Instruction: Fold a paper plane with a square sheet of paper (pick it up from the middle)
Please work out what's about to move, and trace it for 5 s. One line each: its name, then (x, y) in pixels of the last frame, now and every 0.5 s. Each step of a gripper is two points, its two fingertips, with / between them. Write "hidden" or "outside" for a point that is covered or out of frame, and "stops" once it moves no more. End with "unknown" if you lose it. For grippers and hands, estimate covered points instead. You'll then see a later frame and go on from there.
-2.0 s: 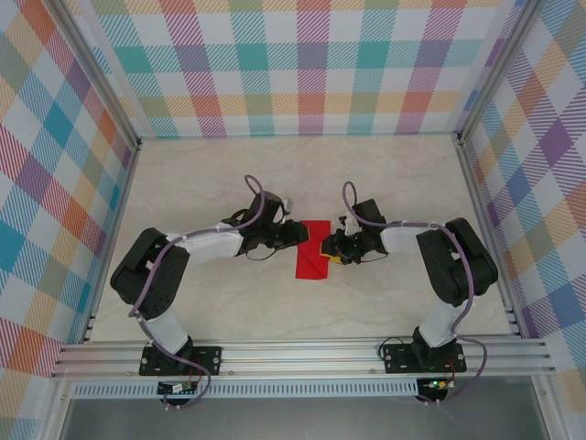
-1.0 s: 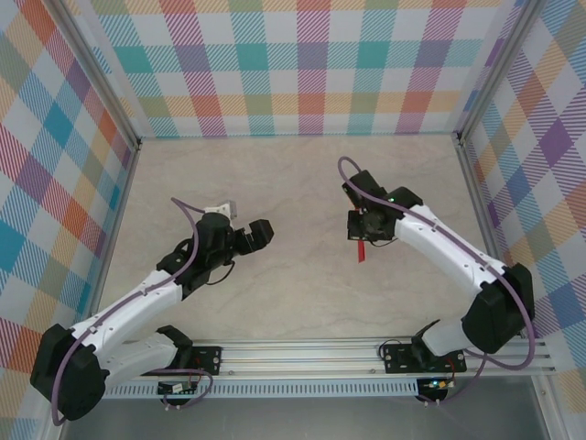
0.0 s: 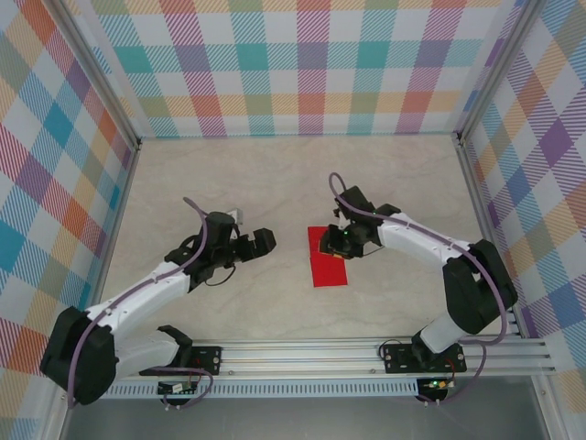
robot's left gripper: (245, 248)/(271, 239) (265, 246)/(289, 238) (290, 244)/(300, 241) (311, 245)/(315, 244) (312, 249)/(315, 248) stops
robot's right gripper: (321, 252)/(329, 254) (317, 268)/(320, 269) (316, 259)/(322, 262) (339, 263)/(347, 268) (336, 266)/(345, 272) (333, 267)/(342, 273) (333, 266)/(342, 273) (333, 261)/(342, 267) (329, 260)/(337, 266) (326, 252)/(335, 259) (328, 247)/(332, 250)

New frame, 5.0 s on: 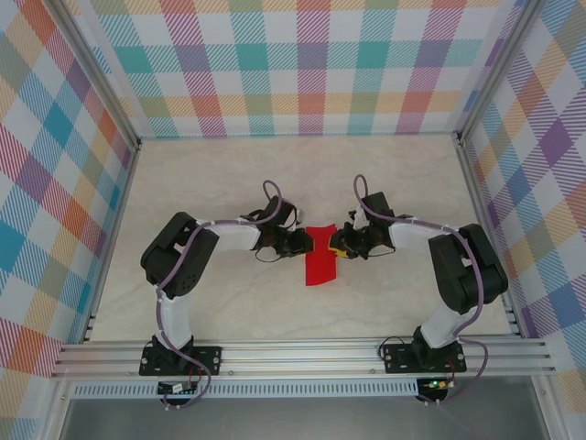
robot's left gripper: (309, 250)/(312, 249) (311, 250)/(324, 252) (321, 275)/(337, 289) (325, 276)/(332, 284) (325, 276)/(325, 276) (315, 271)/(315, 271) (315, 269)/(315, 269) (314, 267)/(314, 267) (311, 263)/(311, 263) stops
robot's right gripper: (328, 248)/(332, 250) (330, 253)/(331, 254) (329, 253)/(331, 254) (329, 254)/(331, 255) (330, 253)/(336, 257) (337, 237)/(341, 240) (323, 235)/(326, 236) (324, 240)/(327, 241) stops

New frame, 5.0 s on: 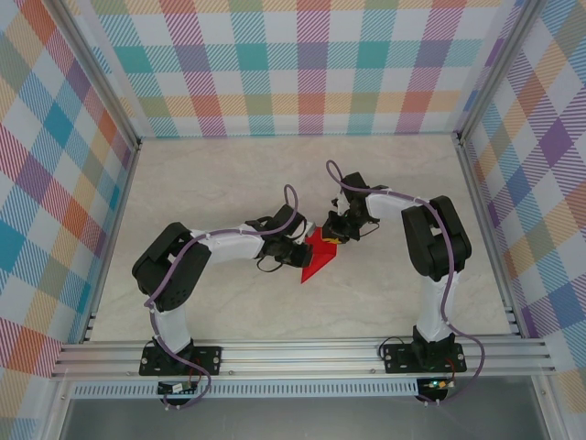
robot's right gripper: (323, 240)/(326, 241) (323, 240)/(327, 241) (323, 240)/(327, 241) (323, 237)/(328, 239) (330, 244)/(332, 245) (312, 274)/(312, 274) (307, 277)/(308, 278) (307, 275)/(308, 276) (306, 278)/(307, 278) stops

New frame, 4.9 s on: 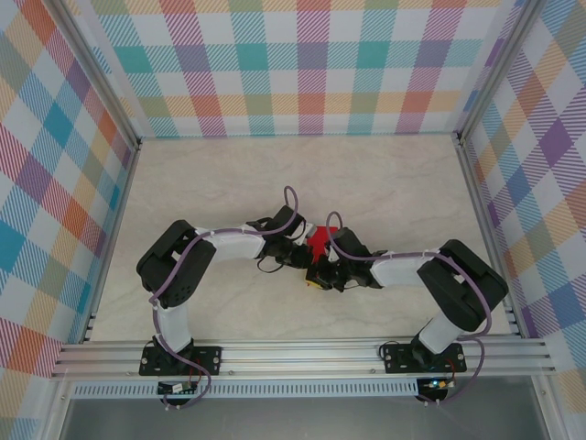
robot's right gripper: (305, 280)/(307, 281) (312, 279)/(313, 280) (315, 274)/(316, 275) (318, 266)/(319, 267) (319, 266)/(321, 267) (325, 254)/(326, 255) (329, 253)/(331, 255) (333, 252)/(335, 253) (335, 243)/(337, 245) (337, 246)/(338, 247) (328, 250)/(330, 252)

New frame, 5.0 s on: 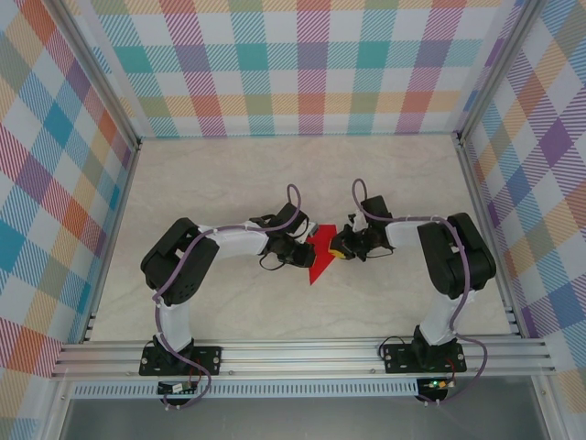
robot's left gripper: (310, 262)/(312, 262) (300, 245)/(308, 246) (313, 260)/(314, 260) (309, 261)/(309, 261) (309, 262)/(309, 262) (315, 263)/(315, 263) (313, 277)/(313, 277) stops
robot's right gripper: (328, 250)/(330, 252) (331, 252)/(332, 253) (331, 252)/(333, 254) (318, 251)/(319, 253) (314, 259)/(315, 260) (314, 259)/(315, 260) (314, 259)/(315, 260) (313, 253)/(314, 254) (317, 260)/(319, 261) (323, 251)/(325, 253) (325, 251)/(327, 252)

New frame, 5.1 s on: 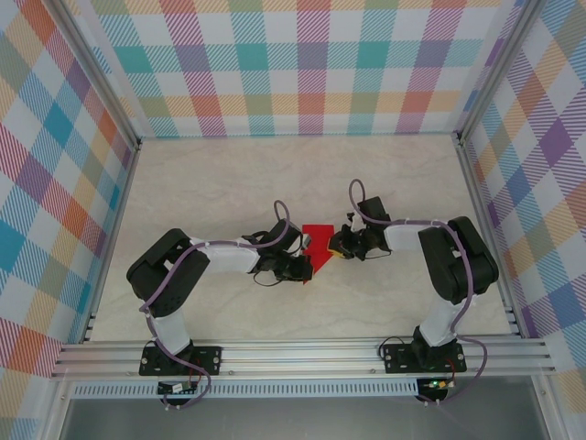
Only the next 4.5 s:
robot's left gripper: (311, 277)/(311, 277) (311, 277)/(311, 277) (310, 277)/(310, 277) (309, 278)/(310, 278) (307, 279)/(308, 279) (305, 283)/(305, 283) (302, 264)/(302, 264) (307, 256)/(307, 256) stops
robot's right gripper: (327, 249)/(329, 250) (329, 249)/(331, 250) (315, 254)/(317, 255) (315, 261)/(317, 262) (316, 261)/(317, 262) (316, 261)/(317, 262) (318, 247)/(325, 251) (331, 244)/(340, 250) (326, 247)/(335, 253) (326, 248)/(336, 255)

